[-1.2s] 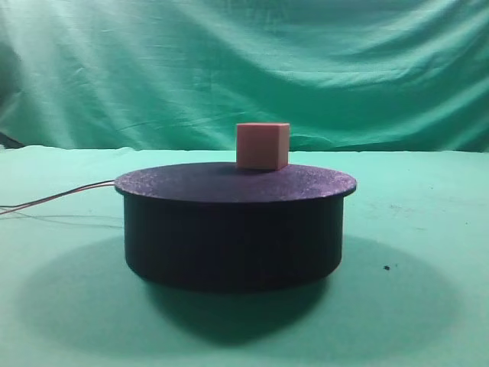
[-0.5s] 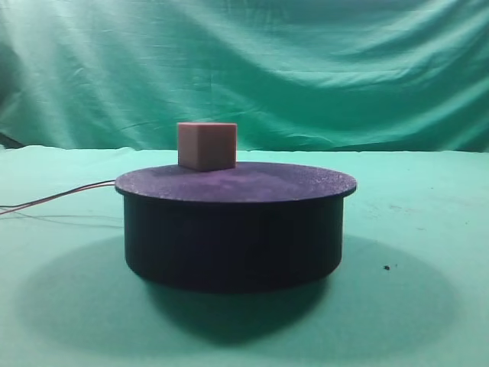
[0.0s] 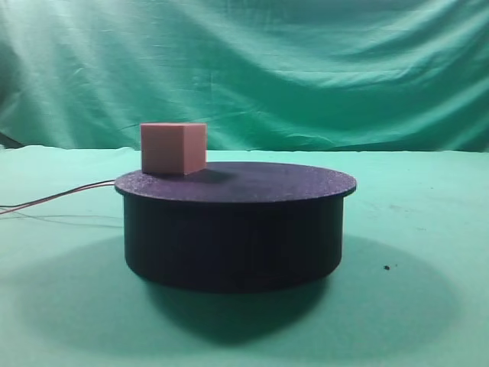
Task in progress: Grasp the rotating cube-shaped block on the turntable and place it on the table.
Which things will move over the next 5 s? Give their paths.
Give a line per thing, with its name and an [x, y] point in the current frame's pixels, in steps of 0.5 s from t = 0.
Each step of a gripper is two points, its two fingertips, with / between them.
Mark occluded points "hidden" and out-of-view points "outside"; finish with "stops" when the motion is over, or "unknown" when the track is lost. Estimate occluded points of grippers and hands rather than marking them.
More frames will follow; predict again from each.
pink cube block: [173, 148] [165, 153] [198, 157] [241, 161] [292, 158] [313, 154] [322, 91] [372, 140] [423, 188] [464, 227] [464, 227]
black robot gripper: outside outside outside [445, 100]/[487, 130] [294, 44]/[400, 82] [271, 113]/[374, 143] [301, 76]/[344, 84] outside outside outside outside

